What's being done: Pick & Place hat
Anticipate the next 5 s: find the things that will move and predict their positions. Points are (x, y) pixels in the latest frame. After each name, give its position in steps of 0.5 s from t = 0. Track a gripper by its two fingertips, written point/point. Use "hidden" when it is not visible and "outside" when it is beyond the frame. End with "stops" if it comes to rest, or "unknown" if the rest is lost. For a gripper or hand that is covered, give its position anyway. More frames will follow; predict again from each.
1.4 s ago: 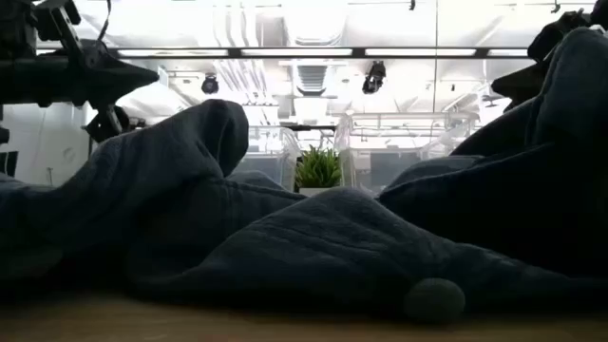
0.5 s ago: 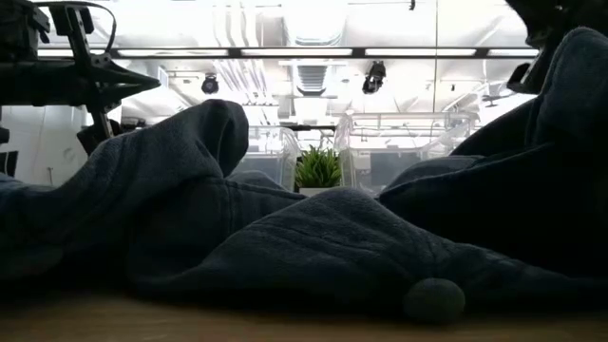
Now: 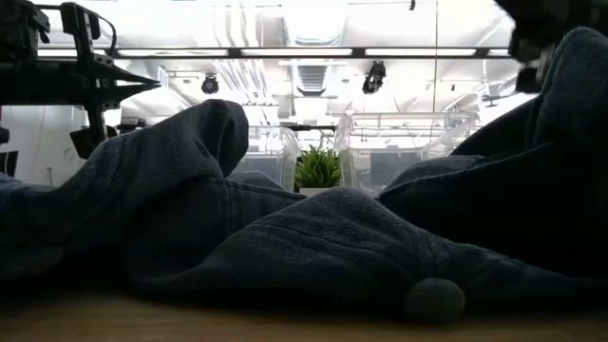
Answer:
olive green cap: (546, 157) (546, 157) (546, 157) (547, 155) (549, 149) (550, 139) (547, 125) (545, 112) (492, 60) (426, 30) (391, 68)
robot's right gripper: outside outside outside outside outside outside outside (598, 36)/(598, 36) (529, 1)/(529, 1) outside (408, 36)/(408, 36)

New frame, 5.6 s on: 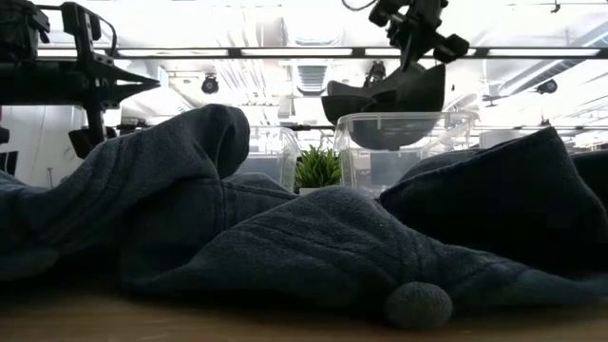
olive green cap: (385, 107) (410, 152) (404, 173) (401, 180) stops
clear plastic bin: (407, 163) (407, 163) (400, 163) (392, 164) stops
robot's left gripper: (159, 94)/(159, 93) (158, 93)/(158, 93) (158, 93)/(158, 93) (158, 93)/(158, 93) (158, 93)/(158, 93) (158, 83)/(158, 77) (159, 55)/(158, 36) (70, 99)/(77, 80) outside outside (43, 164)/(33, 146)
robot's right gripper: (403, 72)/(403, 72) (419, 114)/(419, 114) (411, 140)/(411, 140) (403, 136)/(414, 139) (395, 70)/(410, 79) (390, 29)/(403, 43) (390, 21)/(400, 36) (393, 14)/(402, 29) (393, 8)/(400, 23) (389, 6)/(396, 21) (387, 5)/(394, 19)

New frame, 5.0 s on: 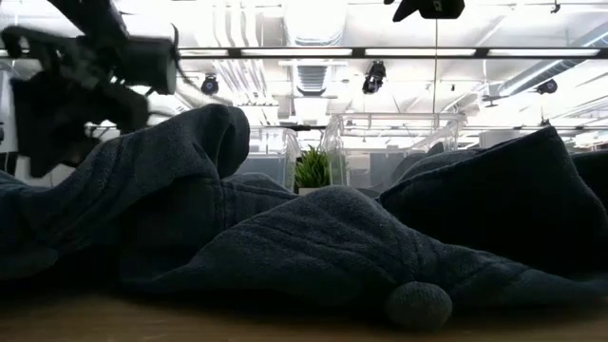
dark blue cap: (489, 199) (489, 199) (489, 199) (492, 199) (497, 199) (503, 199) (508, 199) stops
blue denim cap: (391, 233) (391, 233) (391, 233) (414, 235) (432, 236) (443, 236) (451, 236) stops
blue denim cap: (106, 201) (106, 201) (106, 201) (112, 201) (118, 201) (122, 201) stops
robot's left gripper: (43, 164)/(33, 146) (58, 178)/(46, 161) (13, 206)/outside (40, 203)/(16, 184) outside outside outside outside outside outside outside

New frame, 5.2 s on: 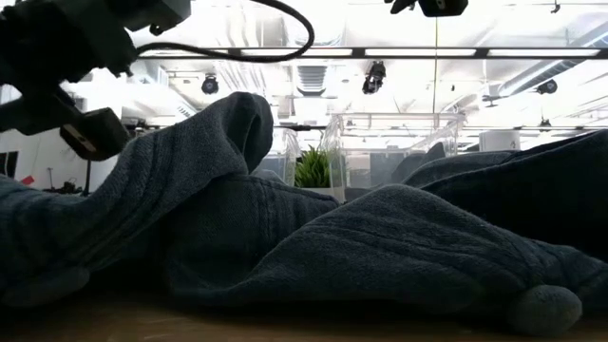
olive green cap: hidden hidden hidden hidden (2, 114) (18, 73) (62, 39) (118, 33) (125, 33) (120, 39) (130, 12)
dark blue cap: (508, 199) (508, 199) (508, 199) (508, 199) (521, 188) stops
blue denim cap: (125, 201) (125, 201) (125, 201) (125, 201) (129, 202) (130, 203) (135, 203) (142, 205) stops
robot's left gripper: outside outside outside outside outside (19, 1)/outside outside outside outside outside outside
robot's right gripper: (388, 4)/(392, 11) (387, 3)/(391, 11) (387, 3)/(392, 11) (387, 3)/(391, 11) (374, 1)/(377, 9) outside outside outside outside/(193, 1) outside/(197, 18) outside

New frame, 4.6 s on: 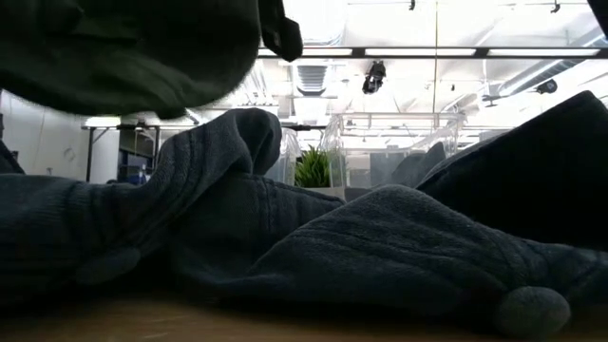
olive green cap: (119, 40) (133, 5) (188, 8) (195, 3) (203, 16) (266, 6) (338, 0) (386, 30) (398, 69) (396, 103) (395, 136)
robot's right gripper: outside/(201, 21) outside outside outside outside outside outside (406, 18)/(406, 19) (385, 86)/(386, 86) (390, 119)/(391, 119) (396, 118)/(396, 118)

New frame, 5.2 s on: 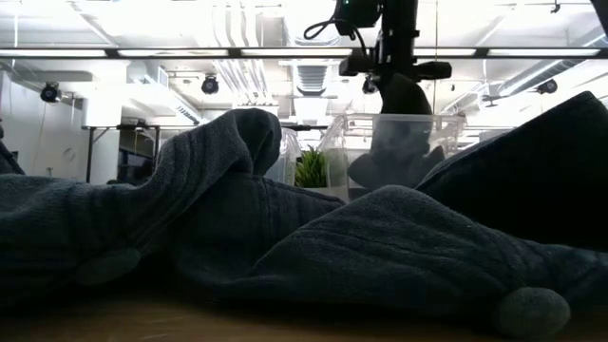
olive green cap: (394, 143) (399, 155) stops
dark blue cap: (521, 188) (521, 188) (521, 188) (521, 188) (521, 188) (521, 188) (521, 188) (519, 188) (525, 144) (494, 81) (399, 33)
robot's right gripper: (391, 120)/(391, 120) (383, 114)/(399, 115) (400, 31)/(415, 48) (503, 12)/(500, 36) (550, 112)/(538, 125) (545, 159)/(538, 169) (534, 186)/(524, 192) (545, 215)/(538, 220) (534, 133)/(534, 133) (502, 15)/(502, 15) outside

